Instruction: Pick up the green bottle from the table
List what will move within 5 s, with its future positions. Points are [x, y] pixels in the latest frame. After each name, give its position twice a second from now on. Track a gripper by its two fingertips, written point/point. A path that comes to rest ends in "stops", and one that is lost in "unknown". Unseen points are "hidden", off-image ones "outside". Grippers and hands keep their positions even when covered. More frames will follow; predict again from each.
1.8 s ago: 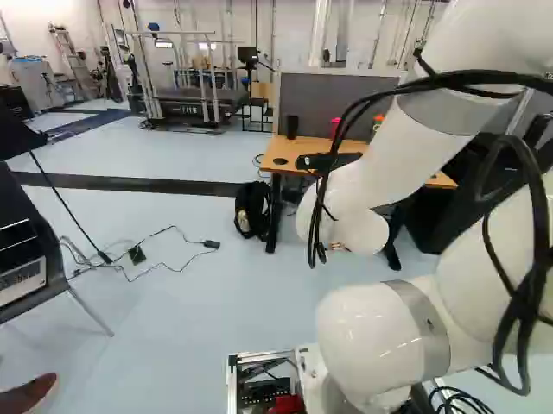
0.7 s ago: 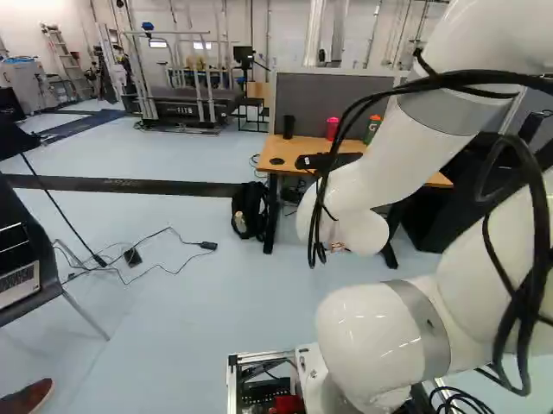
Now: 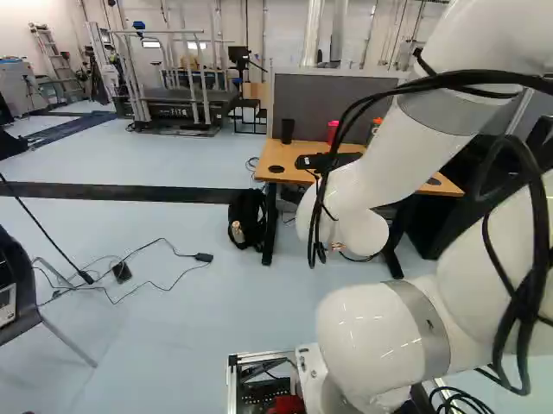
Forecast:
green bottle with orange cap: [375, 133] [363, 135] [346, 137] [324, 138] [300, 140] [290, 143] [289, 149] [286, 155] [283, 163] [282, 167] [282, 167]
robot's right gripper: [283, 184]/[320, 183] [283, 184]/[320, 183] [283, 184]/[320, 183] [283, 184]/[320, 183] [283, 184]/[320, 183] [283, 184]/[320, 183] [283, 184]/[320, 183] [283, 184]/[320, 183] [283, 184]/[320, 183] [281, 181]/[318, 180] [279, 174]/[314, 173]

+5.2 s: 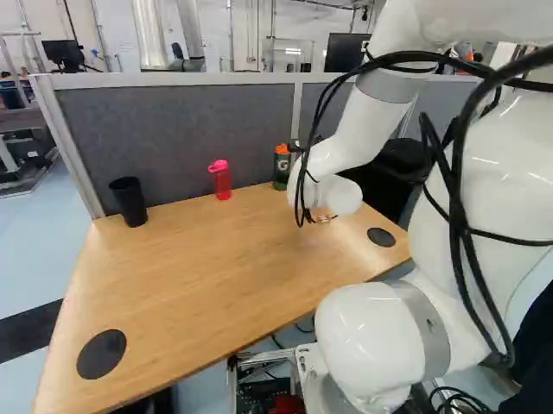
robot's right gripper: [278, 171]/[312, 170] [275, 165]/[307, 164] [266, 168]/[296, 164] [266, 169]/[295, 164] [267, 164]/[294, 161] [273, 162]/[286, 160] [269, 158]/[283, 156] [268, 155]/[282, 153] [268, 153]/[283, 150] [267, 158]/[283, 155] [269, 161]/[285, 158]

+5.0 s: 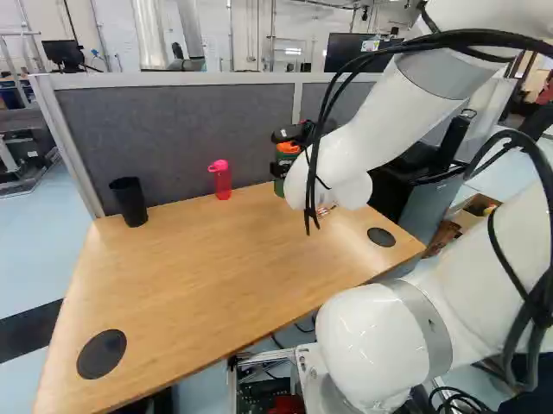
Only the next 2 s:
green bottle with orange cap: [287, 171] [296, 182] [304, 192] [307, 195] [308, 197]
robot's right gripper: [269, 161]/[285, 158] [279, 171]/[295, 169] [289, 181]/[306, 180] [292, 183]/[308, 182] unknown

